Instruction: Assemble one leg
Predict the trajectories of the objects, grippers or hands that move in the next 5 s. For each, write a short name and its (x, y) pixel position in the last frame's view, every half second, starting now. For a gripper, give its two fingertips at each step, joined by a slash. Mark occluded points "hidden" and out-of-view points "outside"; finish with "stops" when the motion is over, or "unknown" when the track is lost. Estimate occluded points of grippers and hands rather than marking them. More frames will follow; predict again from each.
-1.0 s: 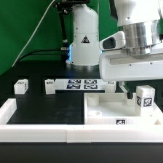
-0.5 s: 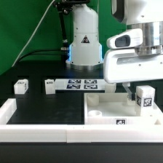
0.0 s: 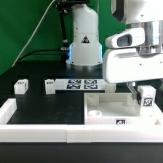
white table leg with markers: (145, 102) (145, 102) (143, 102) (142, 102) (142, 102) (144, 102) (144, 102) (144, 102) (144, 103) (145, 103) (139, 103)
white square tabletop: (118, 110) (118, 110) (118, 111) (117, 111) (117, 110) (117, 110) (117, 110) (117, 110) (118, 111) (118, 111) (114, 111)
gripper: (138, 99)/(159, 97) (139, 99)/(152, 98) (138, 99)/(151, 99) (138, 98)/(149, 100) (142, 98)/(146, 100) (145, 97)/(147, 101) (141, 96)/(160, 101) (136, 99)/outside (139, 100)/(162, 98) (138, 100)/(152, 100) (131, 100)/(144, 101)

